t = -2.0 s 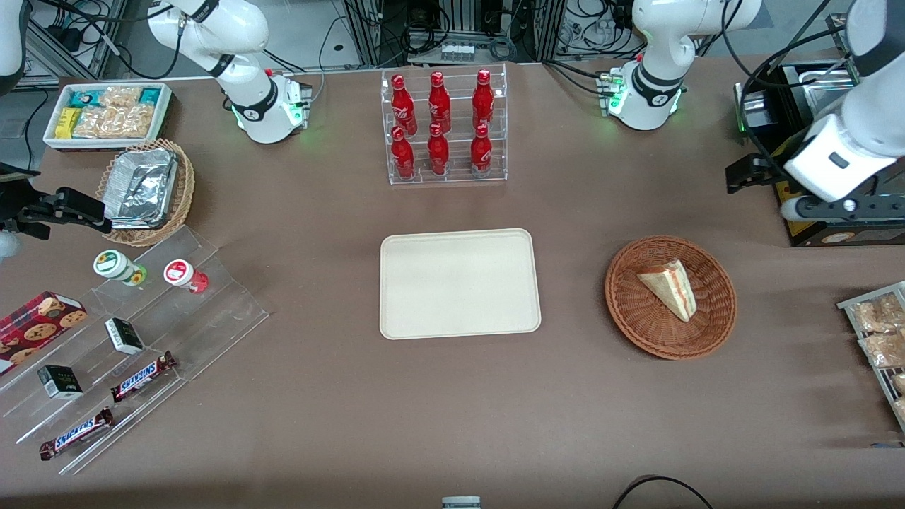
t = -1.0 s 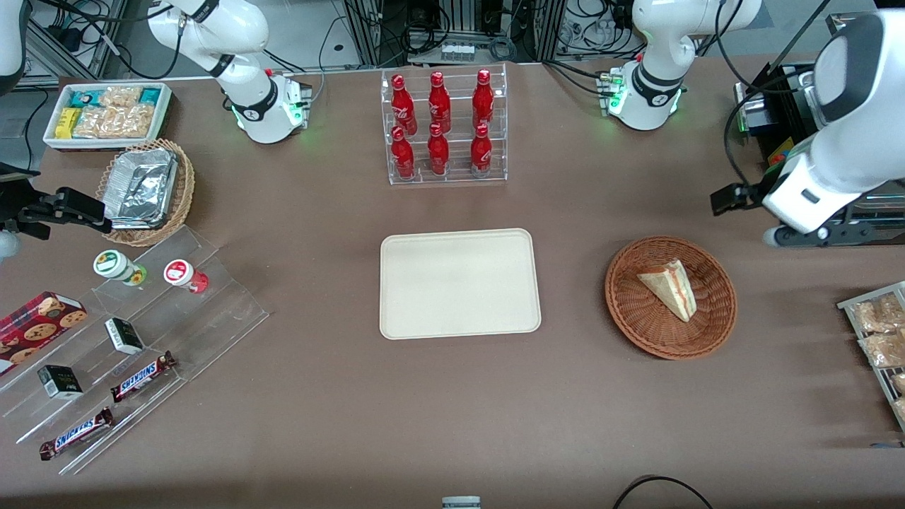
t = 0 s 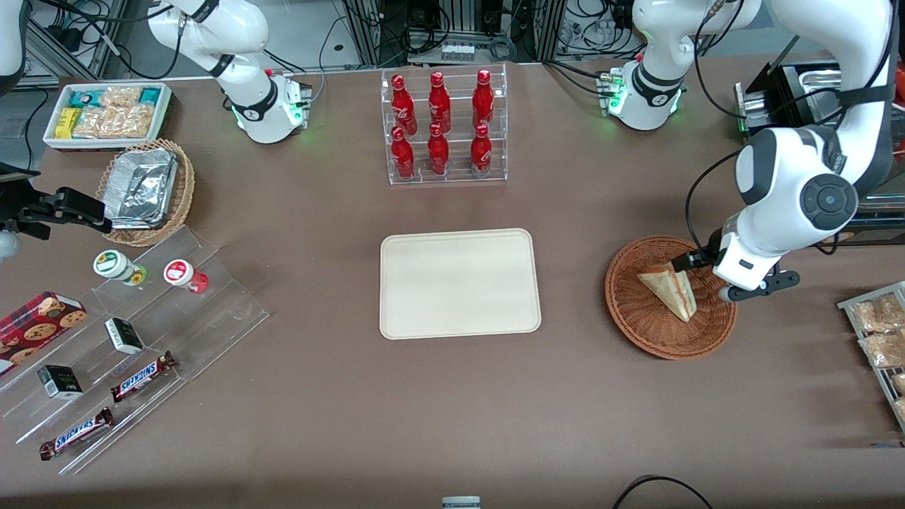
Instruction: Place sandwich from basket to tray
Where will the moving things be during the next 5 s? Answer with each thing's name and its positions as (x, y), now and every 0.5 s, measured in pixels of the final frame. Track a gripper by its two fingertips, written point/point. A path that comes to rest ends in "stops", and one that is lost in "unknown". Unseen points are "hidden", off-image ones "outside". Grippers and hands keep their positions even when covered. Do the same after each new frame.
triangular sandwich: (672, 287) (672, 287) (672, 287) (672, 287) (672, 287) (669, 288) (656, 286) (610, 282) (541, 280) (488, 280) (472, 281)
gripper: (679, 268)/(718, 256) (662, 283)/(693, 261) (659, 284)/(689, 263) (656, 287)/(686, 266) (657, 285)/(679, 270) (665, 278)/(674, 272) (660, 270)/(666, 266) (606, 261)/(613, 258) (534, 258)/(541, 257) (487, 260)/(494, 260) (456, 263)/(462, 263)

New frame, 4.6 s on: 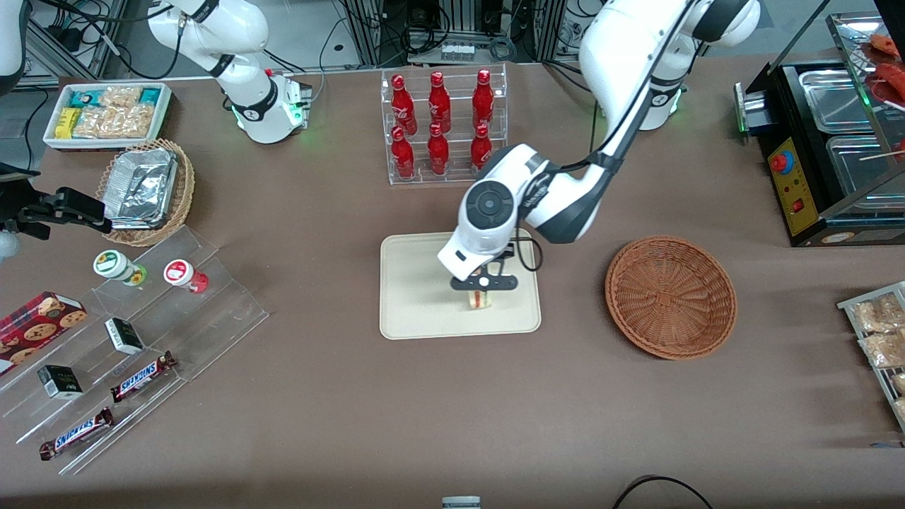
triangular sandwich: (477, 280) (470, 281) (463, 282) (458, 282) stops
gripper: (477, 260)/(484, 260) (455, 265)/(461, 265) (455, 266)/(461, 266) (453, 263)/(460, 263) (445, 262)/(466, 261) (435, 264)/(473, 262) (449, 262)/(492, 260) (516, 271)/(562, 275) (581, 256)/(628, 264) (634, 232)/(683, 241) (664, 219)/(715, 225)

